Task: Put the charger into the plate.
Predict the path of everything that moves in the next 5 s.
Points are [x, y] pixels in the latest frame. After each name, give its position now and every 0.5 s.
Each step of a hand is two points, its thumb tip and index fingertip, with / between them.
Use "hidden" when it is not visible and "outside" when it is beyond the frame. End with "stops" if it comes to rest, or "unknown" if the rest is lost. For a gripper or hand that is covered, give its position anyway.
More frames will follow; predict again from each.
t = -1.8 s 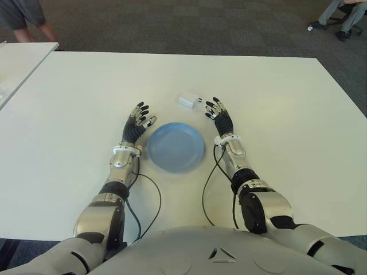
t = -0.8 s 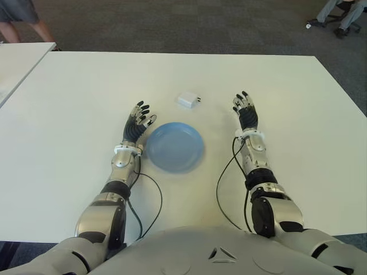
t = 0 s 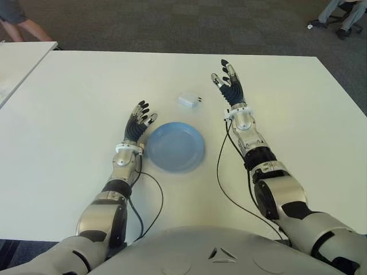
white charger: [189, 100] [189, 100] [189, 100] [189, 100] [189, 100] [189, 100] [190, 100] [193, 100] [199, 98] [208, 99] [218, 104]
right robot hand: [213, 74]/[222, 60] [200, 81]/[209, 64] [192, 88]/[201, 72] [187, 97]/[194, 80] [188, 111]/[190, 91] [190, 123]/[186, 99] [193, 122]/[182, 101] [202, 120]/[186, 106] [211, 119]/[194, 106] [221, 120]/[201, 105] [227, 122]/[205, 107]

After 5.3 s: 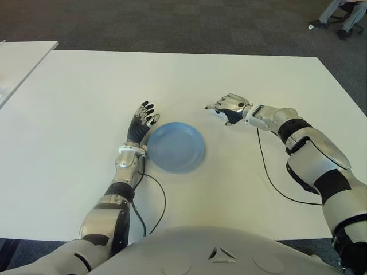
white charger: [222, 108] [229, 128] [230, 141] [230, 150] stops
right robot hand: [226, 124]/[205, 108] [224, 146]/[209, 123] [226, 159]/[209, 134] [231, 168]/[209, 139] [225, 163]/[212, 130] [222, 160]/[212, 125] [225, 160]/[214, 124] [223, 157]/[221, 124] [219, 157]/[229, 131] [215, 154]/[232, 131] [213, 157]/[232, 136]

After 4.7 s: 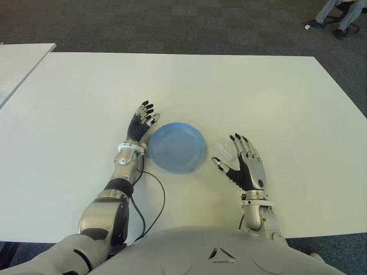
white charger: [228, 150] [228, 150] [228, 150] [228, 150] [228, 150] [228, 150] [228, 151] [228, 152] [229, 155] [229, 159] [228, 164]
right robot hand: [212, 158]/[231, 136] [213, 156]/[233, 136] [213, 153]/[235, 134] [213, 148]/[234, 129] [212, 143]/[233, 123] [213, 140]/[233, 120] [214, 138]/[233, 118] [215, 138]/[232, 119] [216, 141]/[232, 124] [215, 145]/[232, 129] [213, 151]/[231, 135]

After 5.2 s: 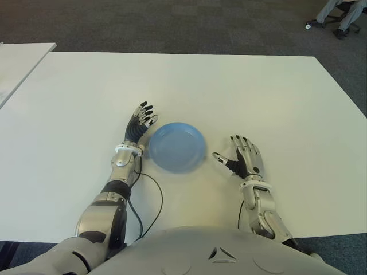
white charger: [228, 166] [228, 166] [228, 166] [228, 166] [228, 166] [228, 165] [228, 162] [228, 162] [228, 162] [228, 158] [229, 155]
right robot hand: [213, 154]/[231, 137] [213, 155]/[231, 137] [216, 150]/[236, 133] [216, 151]/[235, 132] [216, 151]/[234, 131] [215, 159]/[232, 136] [214, 163]/[231, 141] [213, 167]/[229, 144] [213, 169]/[228, 147] [214, 163]/[230, 143] [216, 159]/[233, 139]

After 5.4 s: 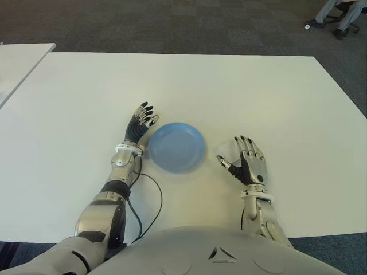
right robot hand: [217, 156]/[235, 137] [218, 154]/[237, 134] [219, 150]/[239, 131] [220, 149]/[240, 131] [220, 147]/[241, 131] [220, 146]/[241, 131] [220, 145]/[240, 130] [219, 146]/[239, 130] [218, 146]/[239, 131] [217, 149]/[237, 133] [216, 151]/[236, 135]

